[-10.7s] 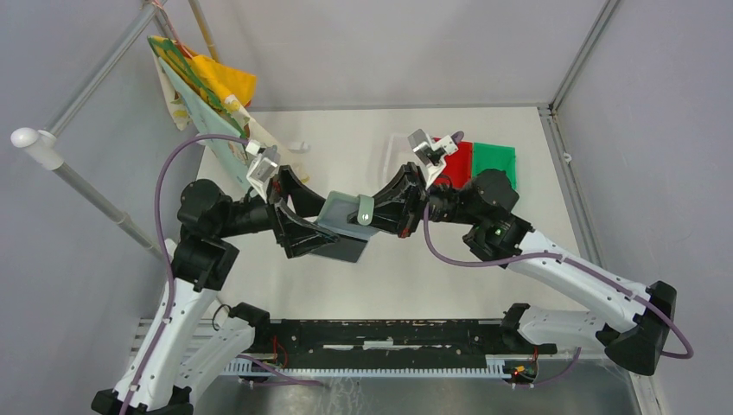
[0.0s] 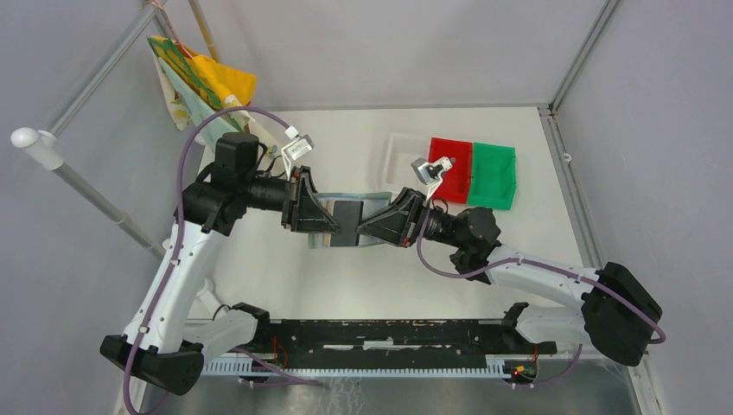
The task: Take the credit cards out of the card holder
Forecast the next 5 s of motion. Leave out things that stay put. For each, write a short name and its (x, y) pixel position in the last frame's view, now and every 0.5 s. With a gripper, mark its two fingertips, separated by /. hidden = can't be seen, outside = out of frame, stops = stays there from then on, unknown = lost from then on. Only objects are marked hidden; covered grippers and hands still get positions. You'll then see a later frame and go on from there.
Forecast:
robot's left gripper: (342, 224)/(342, 229) (341, 227)/(341, 232) (342, 228)/(341, 233) (341, 228)/(341, 232) (341, 225)/(341, 229) (342, 217)/(344, 222) (342, 216)/(343, 220) (340, 212)/(341, 216) stops

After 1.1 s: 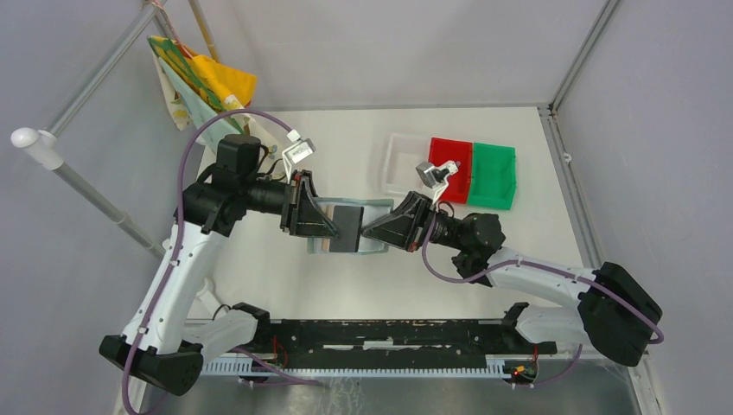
black credit card: (346, 229) (345, 227) (345, 224) (348, 222) (348, 222) (350, 225) (350, 225) (353, 226) (354, 223) (365, 209) (384, 189)
robot's left gripper: (342, 229)/(341, 233) (341, 228)/(341, 232) (341, 224)/(341, 228) (342, 217)/(344, 221) (342, 216)/(343, 220) (340, 212)/(341, 216) (340, 213)/(340, 216) (339, 211)/(340, 214) (336, 208)/(338, 210) stops
robot's right gripper: (363, 229)/(363, 229) (363, 225)/(359, 219) (356, 218)/(356, 218) (361, 219)/(361, 219) (362, 219)/(362, 219) (364, 222)/(364, 222) (363, 224)/(362, 223) (365, 224)/(365, 224) (369, 225)/(367, 223) (359, 224)/(358, 223) (379, 219)/(379, 219)

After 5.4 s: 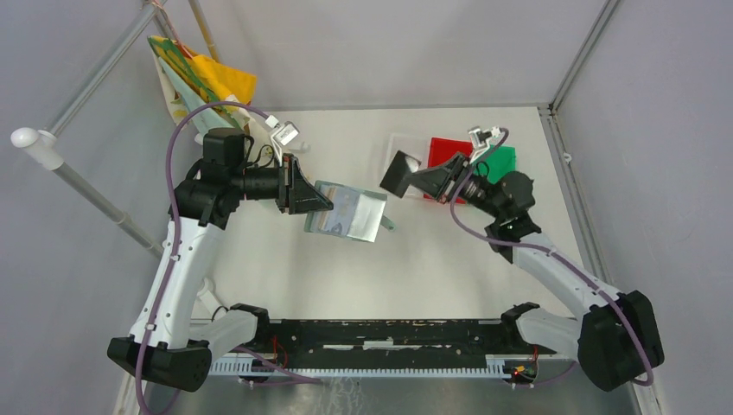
pale green card holder: (346, 212) (345, 213) (345, 214) (345, 214) (345, 214) (345, 215) (344, 216) (344, 218) (343, 221) (342, 225) (342, 228)
black credit card: (400, 173) (399, 168) (398, 162) (381, 171) (381, 179) (387, 181) stops
clear plastic bin: (405, 165) (405, 165) (405, 165) (391, 170) stops
red plastic bin: (449, 171) (449, 171) (449, 171) (434, 172) stops
green plastic bin: (493, 175) (493, 175) (493, 175) (478, 175) stops
robot's left gripper: (330, 201)/(333, 204) (328, 203)/(331, 206) (327, 203)/(330, 207) (327, 203)/(330, 206) (327, 202)/(330, 206) (327, 203)/(330, 207) (327, 205)/(330, 209) (327, 206)/(330, 209) (327, 208)/(329, 212) (326, 216)/(329, 220) (327, 217)/(329, 222)
robot's right gripper: (405, 175)/(405, 175) (418, 151)/(418, 151) (404, 161)/(404, 161) (386, 173)/(386, 173) (379, 174)/(389, 173) (379, 128)/(403, 122) (373, 190)/(389, 170) (364, 230)/(370, 207) (363, 236)/(367, 213) (361, 238)/(365, 215) (355, 230)/(355, 228)

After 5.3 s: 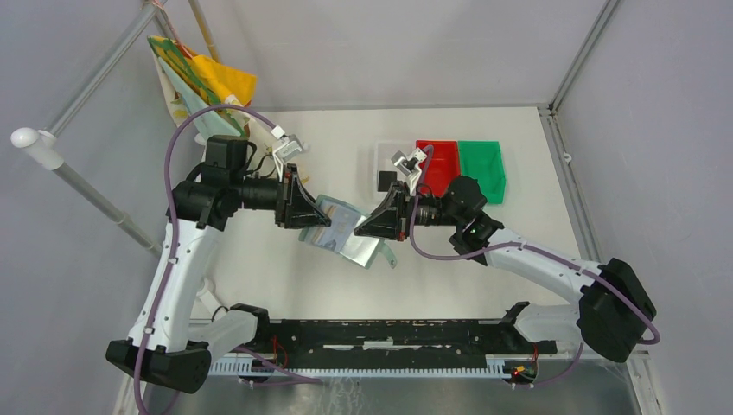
pale green card holder: (342, 230) (344, 234) (346, 233) (343, 230) (337, 226) (333, 226) stops
robot's left gripper: (328, 215)/(330, 219) (329, 217)/(331, 225) (329, 227)/(329, 233) (328, 219)/(330, 239) (323, 221)/(328, 247) (323, 219)/(329, 248) (322, 219)/(328, 248) (321, 217)/(327, 247) (319, 214)/(328, 243) (322, 222)/(327, 251) (319, 211)/(327, 241)
robot's right gripper: (355, 230)/(355, 230) (354, 229)/(354, 229) (356, 227)/(356, 227) (352, 224)/(352, 224) (342, 219)/(342, 219) (340, 217)/(340, 217) (337, 217)/(337, 217) stops

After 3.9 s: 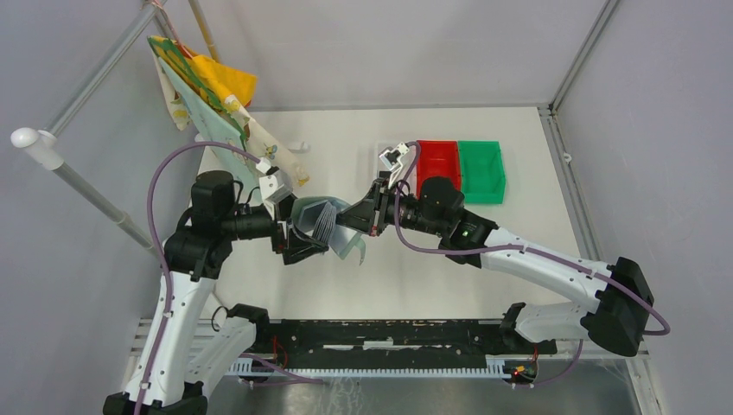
pale green card holder: (328, 226) (328, 226) (328, 226) (328, 225) (329, 222) (331, 224) (333, 231) (335, 238) (330, 245) (324, 254) (319, 262)
robot's left gripper: (320, 215)/(328, 244) (321, 220)/(327, 249) (319, 213)/(327, 243) (319, 211)/(328, 240) (313, 203)/(326, 229) (309, 201)/(324, 223) (308, 197)/(322, 214) (318, 212)/(323, 243) (321, 223)/(320, 257) (326, 227)/(321, 264) (328, 244)/(323, 270)
robot's right gripper: (334, 217)/(334, 217) (334, 219)/(334, 219) (334, 220)/(334, 220) (334, 218)/(334, 218) (335, 215)/(335, 215) (337, 214)/(337, 214) (333, 222)/(333, 222) (333, 234)/(333, 234) (321, 241)/(321, 241) (309, 255)/(309, 255) (311, 259)/(311, 259)

